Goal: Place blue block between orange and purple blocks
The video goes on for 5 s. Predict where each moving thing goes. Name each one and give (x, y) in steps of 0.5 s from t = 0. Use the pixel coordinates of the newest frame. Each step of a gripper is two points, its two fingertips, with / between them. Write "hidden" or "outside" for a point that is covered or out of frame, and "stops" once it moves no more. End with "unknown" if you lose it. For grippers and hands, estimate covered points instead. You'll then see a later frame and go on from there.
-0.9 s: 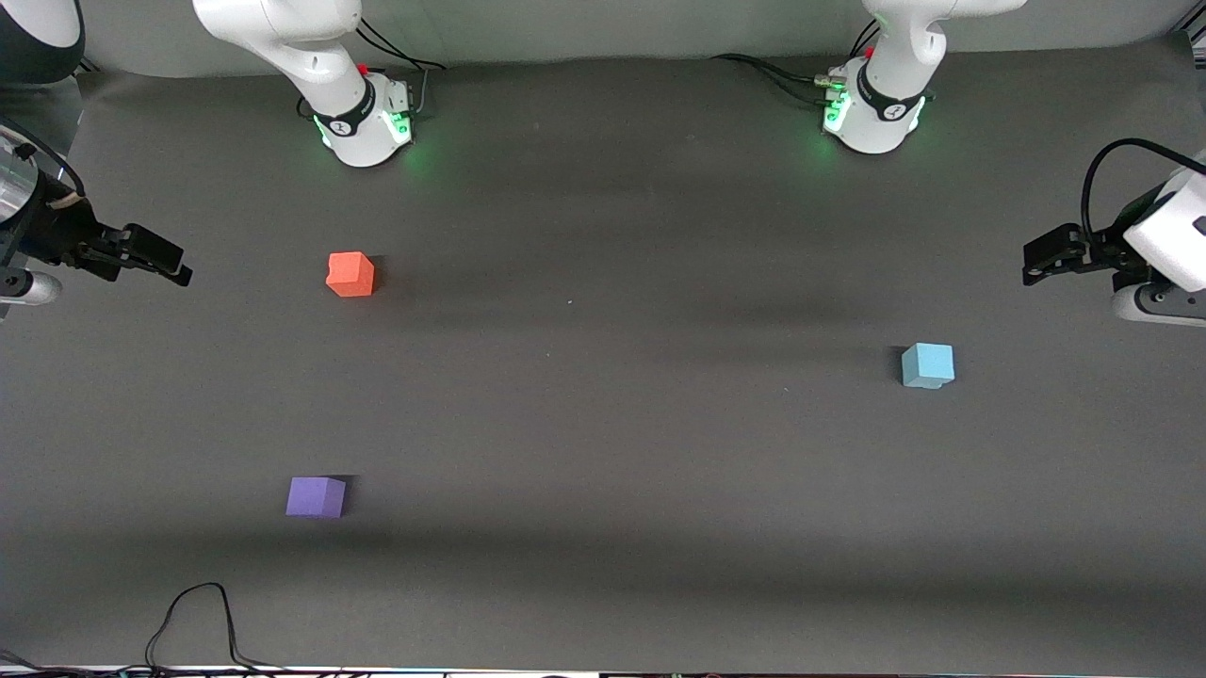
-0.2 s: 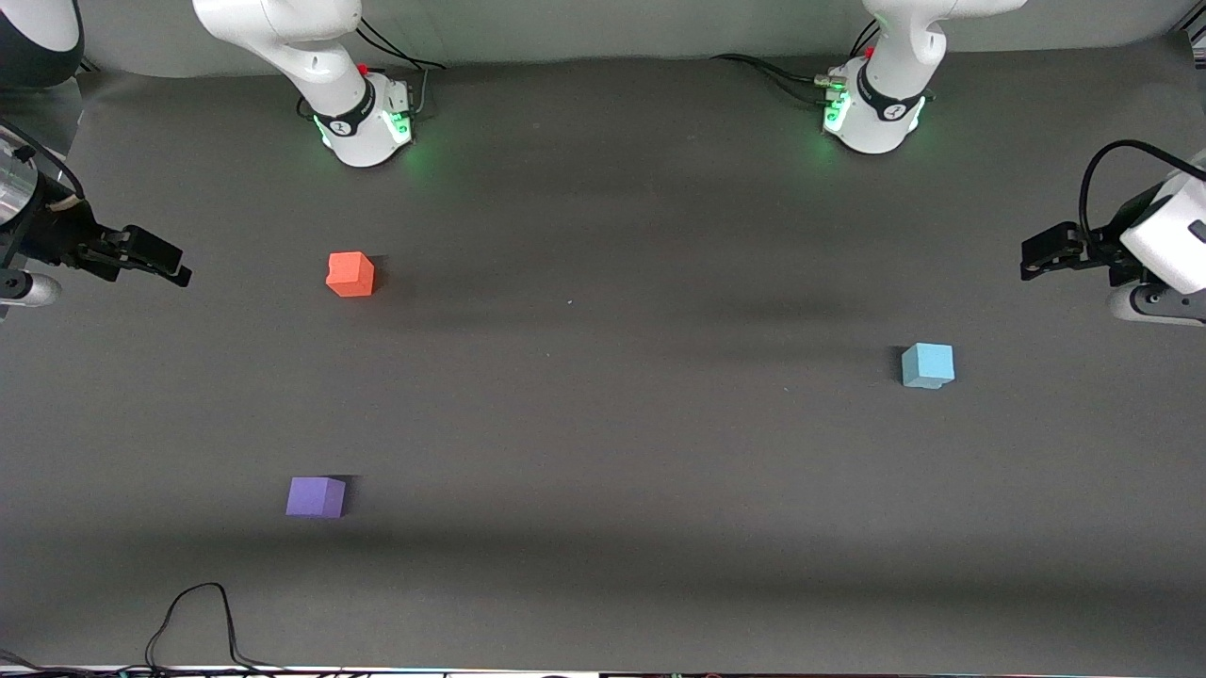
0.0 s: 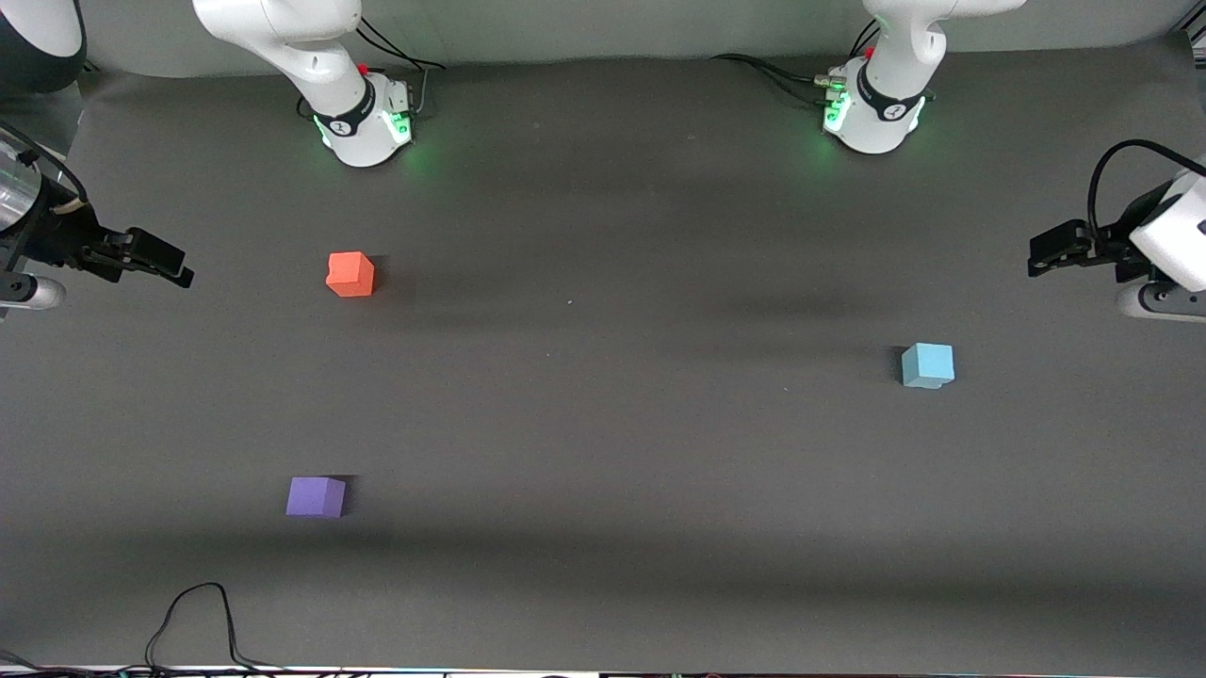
light blue block: (927, 365) (927, 365) (927, 365) (927, 365) (925, 365) (935, 362) (931, 347) (749, 335) (658, 325) (567, 315) hidden
robot's left gripper: (1034, 269)/(1115, 274) (1001, 285)/(1072, 290) (938, 334)/(996, 338) (904, 365)/(956, 370) (900, 366)/(943, 370) (909, 368)/(938, 370) (927, 347)/(964, 349) (708, 334)/(744, 330) (559, 314)/(590, 311) (555, 318)/(582, 315) (543, 331)/(592, 325)
robot's right gripper: (123, 275)/(187, 280) (126, 276)/(190, 281) (133, 275)/(197, 280) (135, 275)/(198, 280) (135, 275)/(199, 280) (133, 274)/(196, 279) (127, 276)/(190, 281) (125, 277)/(189, 283) (128, 279)/(191, 285) (133, 285)/(196, 291) (169, 293)/(232, 298)

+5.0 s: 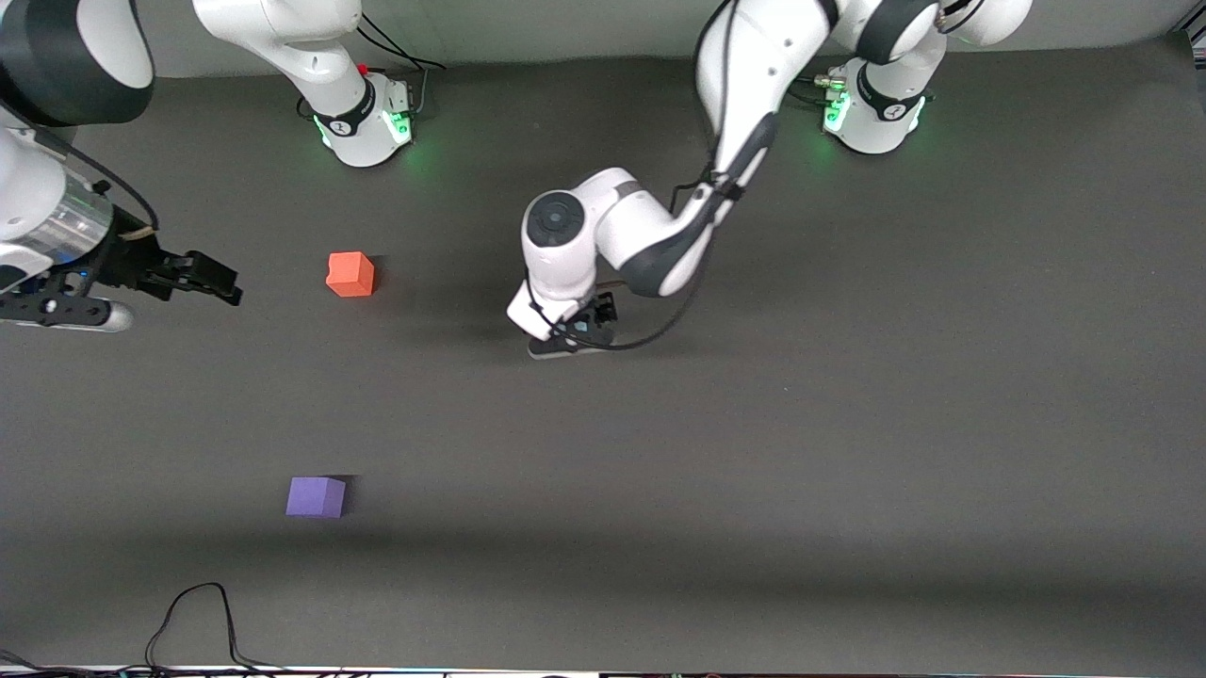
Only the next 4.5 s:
light blue block: hidden (567, 315) (567, 315) (567, 315) (567, 315) (518, 336) (367, 359) (337, 373) stops
robot's left gripper: (545, 334)/(595, 327) (711, 385)/(770, 377) (951, 337)/(1016, 333) (1020, 288)/(1094, 284) (1026, 283)/(1103, 280) (1029, 284)/(1108, 282) (1028, 277)/(1109, 274) (1024, 267)/(1105, 268) stops
robot's right gripper: (174, 293)/(236, 298) (333, 303)/(395, 301) (489, 331)/(544, 331) (541, 335)/(589, 337) (548, 317)/(589, 318) (515, 336)/(544, 339) (347, 360)/(378, 362) (326, 372)/(353, 374) (317, 376)/(358, 379) (207, 326)/(266, 331)

